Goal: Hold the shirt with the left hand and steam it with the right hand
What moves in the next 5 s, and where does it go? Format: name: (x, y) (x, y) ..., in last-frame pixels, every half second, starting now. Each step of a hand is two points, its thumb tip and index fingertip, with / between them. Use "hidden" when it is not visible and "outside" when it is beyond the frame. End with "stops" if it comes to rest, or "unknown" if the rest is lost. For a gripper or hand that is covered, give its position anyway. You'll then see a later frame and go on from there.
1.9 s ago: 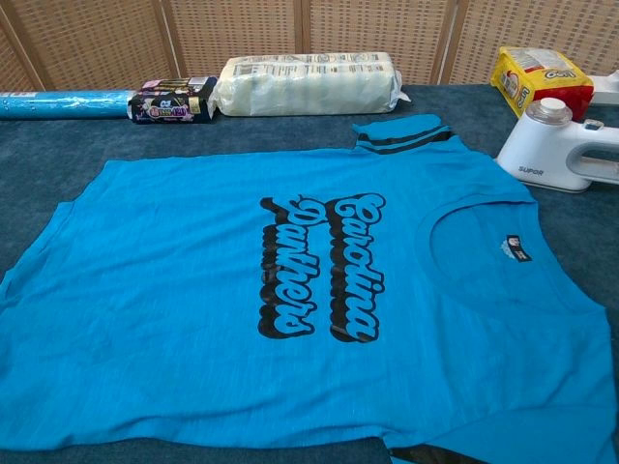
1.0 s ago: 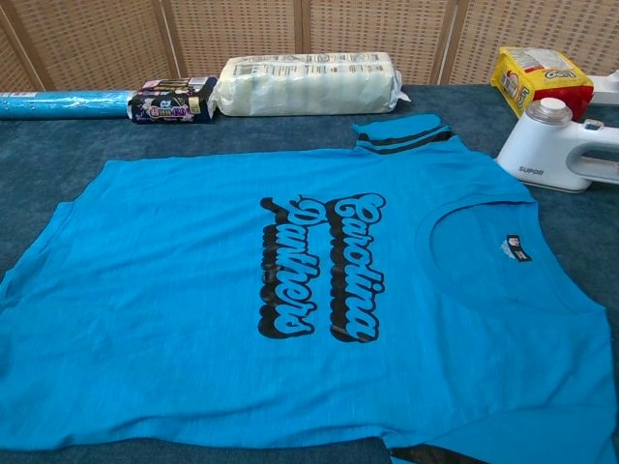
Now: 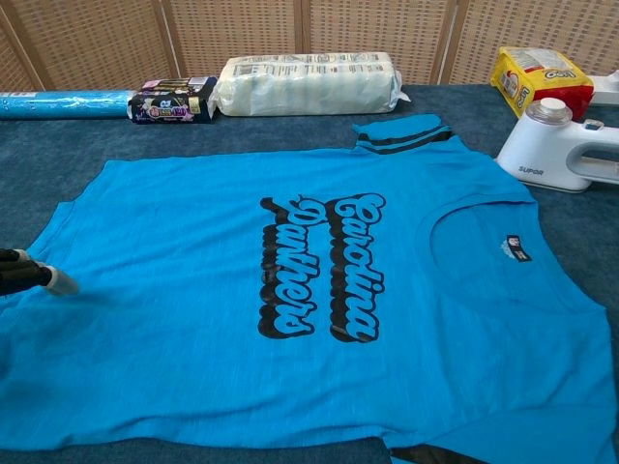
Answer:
left robot hand: (0, 353)/(76, 289) (0, 367)/(60, 301) (0, 404)/(42, 338) (0, 415)/(61, 347) (0, 412)/(82, 342) (17, 378)/(107, 307) (46, 341)/(103, 302) (45, 330)/(64, 324) (41, 335)/(59, 331) (51, 338)/(71, 335) (54, 340)/(72, 338)

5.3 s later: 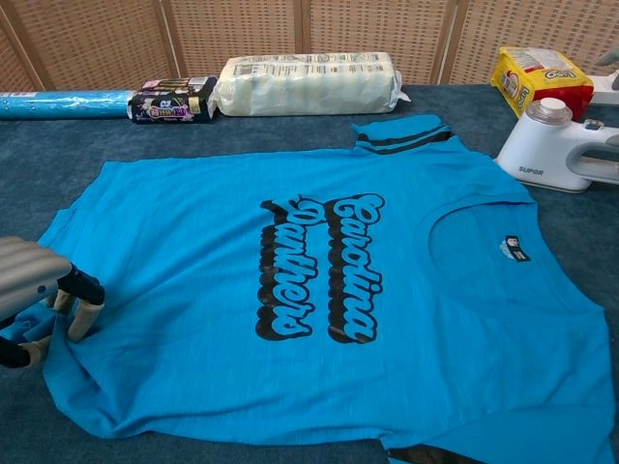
white handheld steam iron: (568, 152) (568, 152) (568, 152) (568, 150) (565, 149) (557, 144) (552, 130) (550, 109) (538, 122) (522, 167) (486, 195)
left robot hand: (55, 341)/(73, 339) (57, 341)/(75, 339) (57, 339)/(76, 337) (57, 339)/(76, 337) (56, 339)/(76, 337) (55, 339)/(74, 335) (53, 336)/(72, 332) (49, 329)/(69, 324) (47, 318)/(67, 313) (50, 314)/(71, 309) (55, 316)/(76, 312)
right robot hand: (606, 142)/(597, 64) (595, 159)/(587, 84) (610, 160)/(596, 106) (606, 157)/(601, 119) (598, 154)/(599, 121) (581, 151)/(590, 117) (569, 141)/(586, 105) (564, 123)/(585, 84) (556, 136)/(569, 92) (543, 179)/(550, 131) (502, 207)/(506, 160)

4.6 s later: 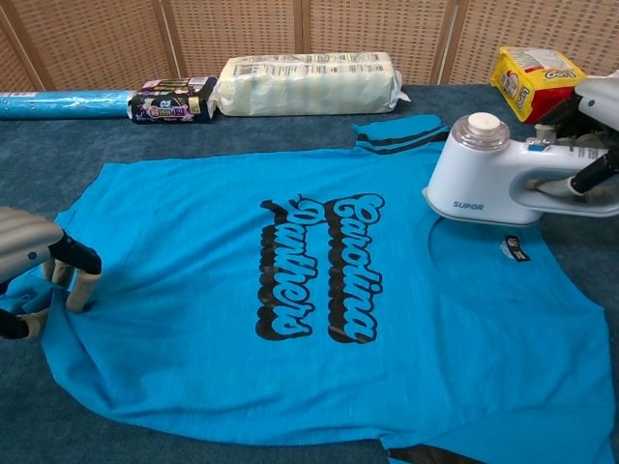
white handheld steam iron: (517, 175) (479, 200) (441, 211) (415, 218) (427, 220) (437, 220) (418, 220) (398, 220) (422, 218) (426, 218) (402, 232)
left robot hand: (51, 314)/(73, 309) (56, 317)/(77, 313) (59, 320)/(81, 317) (59, 324)/(80, 320) (59, 327)/(82, 323) (62, 327)/(85, 323) (60, 328)/(83, 323) (61, 329)/(83, 324) (66, 329)/(89, 325) stops
right robot hand: (538, 188)/(544, 140) (493, 212)/(496, 165) (456, 222)/(458, 178) (430, 229)/(430, 186) (444, 232)/(443, 190) (454, 232)/(452, 191) (436, 231)/(432, 190) (418, 229)/(407, 188) (442, 228)/(430, 190) (445, 229)/(433, 192) (421, 243)/(406, 204)

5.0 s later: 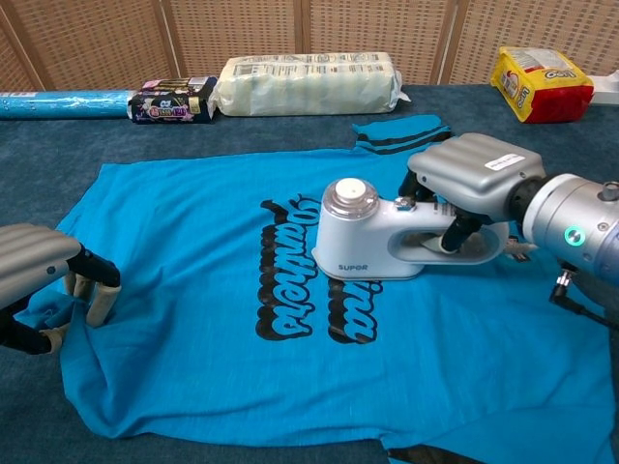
white handheld steam iron: (402, 232) (408, 263) (409, 239) (417, 220) (420, 224) (414, 245) (424, 234) (436, 213) (434, 226) (426, 256) (444, 233)
right robot hand: (421, 243)/(406, 204) (430, 274)/(412, 233) (432, 250)/(415, 211) (438, 232)/(424, 193) (440, 235)/(426, 197) (436, 254)/(418, 216) (445, 245)/(426, 206) (456, 225)/(439, 186) (454, 235)/(436, 198) (451, 265)/(428, 227) (466, 243)/(448, 205)

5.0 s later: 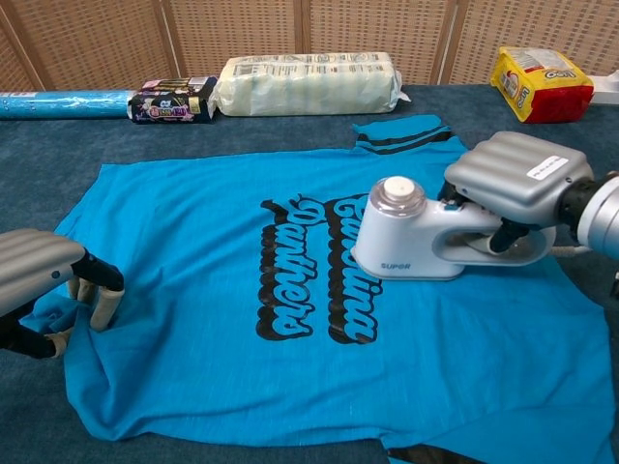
white handheld steam iron: (444, 233) (469, 204) (428, 244) (397, 282) (422, 295) (473, 262) (541, 183) (584, 142) (562, 139) (524, 142) (535, 136)
left robot hand: (73, 332)/(97, 328) (75, 330)/(99, 326) (73, 331)/(96, 327) (71, 331)/(94, 327) (71, 330)/(94, 326) (72, 328)/(96, 324) (66, 329)/(89, 325) (57, 328)/(81, 323) (54, 324)/(78, 320) stops
right robot hand: (466, 243)/(448, 205) (491, 216)/(475, 177) (453, 252)/(432, 213) (424, 287)/(400, 248) (451, 298)/(426, 260) (501, 269)/(476, 229) (570, 190)/(555, 150) (613, 149)/(608, 110) (583, 145)/(581, 107) (539, 150)/(536, 109) (550, 144)/(549, 105)

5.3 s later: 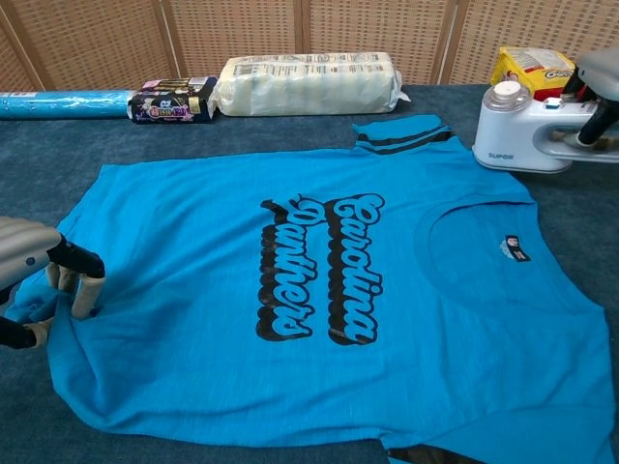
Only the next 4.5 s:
white handheld steam iron: (548, 131) (584, 133) (578, 145) (574, 150) (572, 151) stops
left robot hand: (55, 321)/(78, 316) (51, 319)/(74, 314) (50, 318)/(74, 314) (52, 318)/(75, 313) (52, 319)/(75, 314) (35, 347)/(69, 315) outside outside outside outside
right robot hand: (564, 139)/(565, 101) (600, 140)/(599, 100) (594, 156)/(596, 114) (592, 167)/(592, 120) (582, 168)/(580, 114) (578, 151)/(574, 95) outside outside outside outside

